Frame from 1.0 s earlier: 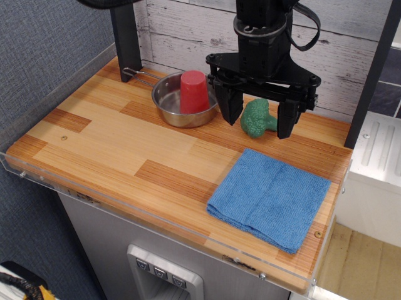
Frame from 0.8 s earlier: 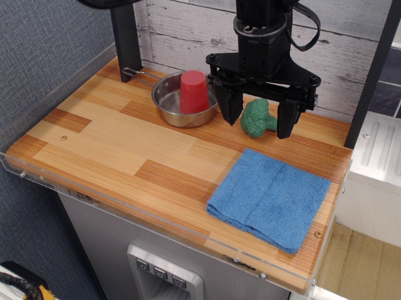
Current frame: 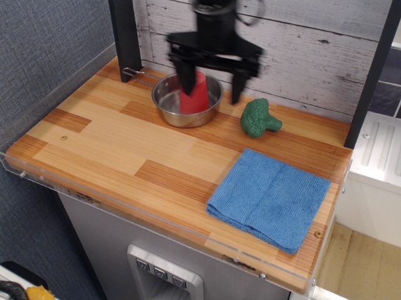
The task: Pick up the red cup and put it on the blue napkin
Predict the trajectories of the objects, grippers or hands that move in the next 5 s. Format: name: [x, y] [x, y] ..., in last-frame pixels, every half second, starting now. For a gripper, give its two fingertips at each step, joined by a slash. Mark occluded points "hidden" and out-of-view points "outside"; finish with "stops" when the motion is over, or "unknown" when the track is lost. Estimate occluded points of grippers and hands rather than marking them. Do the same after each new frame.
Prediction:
red plastic cup: [194, 94] [194, 94] [194, 94] [193, 94] [187, 94] [184, 91] [177, 73] [195, 86] [227, 130] [248, 165] [261, 180]
black robot gripper: [188, 94]/[235, 103] [176, 83]/[218, 90] [177, 77]/[216, 83] [173, 81]/[211, 87] [171, 87]/[202, 91] [167, 84]/[199, 87] [160, 66]/[193, 68] [174, 78]/[212, 80] [204, 120]/[247, 124] [227, 155]/[270, 163] [241, 170]/[283, 179]

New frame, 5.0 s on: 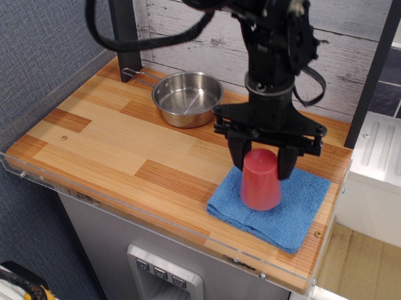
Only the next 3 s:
red plastic cup: [261, 180] [264, 187] stops
black robot gripper: [241, 170]/[283, 179] [241, 177]/[288, 187] [232, 175]/[284, 186] [244, 156]/[299, 163] [212, 127]/[266, 129] [159, 117]/[209, 121] [106, 108]/[153, 112]

